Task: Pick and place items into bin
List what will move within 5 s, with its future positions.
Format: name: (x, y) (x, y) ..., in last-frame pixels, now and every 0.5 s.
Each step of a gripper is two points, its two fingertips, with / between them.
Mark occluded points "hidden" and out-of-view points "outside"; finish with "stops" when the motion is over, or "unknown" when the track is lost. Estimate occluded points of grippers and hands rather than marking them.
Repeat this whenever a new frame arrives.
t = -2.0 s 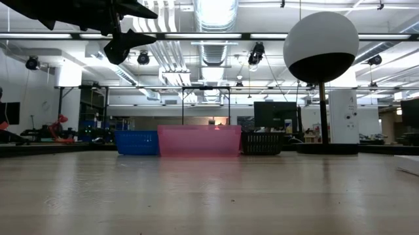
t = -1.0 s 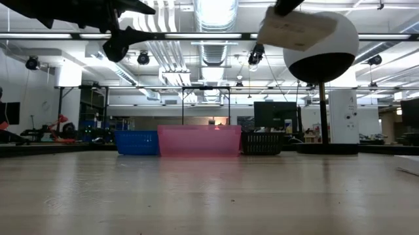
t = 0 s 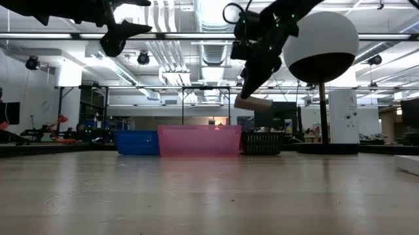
flat off-white box: (253, 104) (257, 124) (260, 138) hidden hidden hidden hidden hidden hidden hidden hidden
robot's right gripper: (242, 98)/(241, 98) (244, 118)/(243, 118) (247, 132)/(245, 131) (247, 125)/(244, 126) (241, 111)/(242, 113) (231, 78)/(233, 82) (254, 53)/(252, 62) (305, 9)/(296, 30) outside/(398, 5) outside outside

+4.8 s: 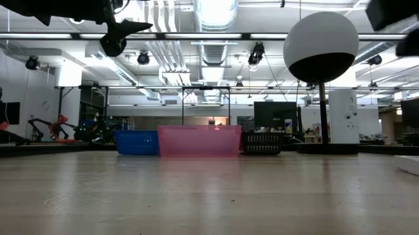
white printed box: (411, 164) (411, 164) (411, 164) (411, 166) (410, 167) (414, 166) (384, 129) (320, 106) (266, 95) (253, 108) (255, 107)
robot's right gripper: outside outside outside outside outside outside outside (312, 100)/(312, 100) (275, 99)/(275, 99) (264, 114)/(264, 114) (267, 111)/(267, 111)

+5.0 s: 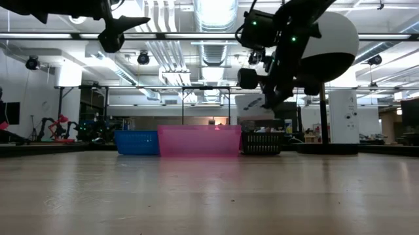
white printed box: (255, 107) (256, 120) (257, 124) hidden hidden hidden hidden hidden hidden hidden hidden
robot's left gripper: (146, 19)/outside (145, 17)/outside (145, 17)/outside (145, 17)/outside (145, 16)/outside outside outside outside (111, 24)/(111, 24) (105, 31)/(105, 31) (103, 46)/(103, 46)
robot's right gripper: (267, 111)/(267, 111) (270, 123)/(270, 123) (266, 123)/(268, 123) (261, 124)/(266, 125) (205, 18)/(206, 23) outside outside (339, 18)/(339, 19) (344, 12)/(344, 13) (336, 28)/(336, 28) (337, 38)/(337, 38)

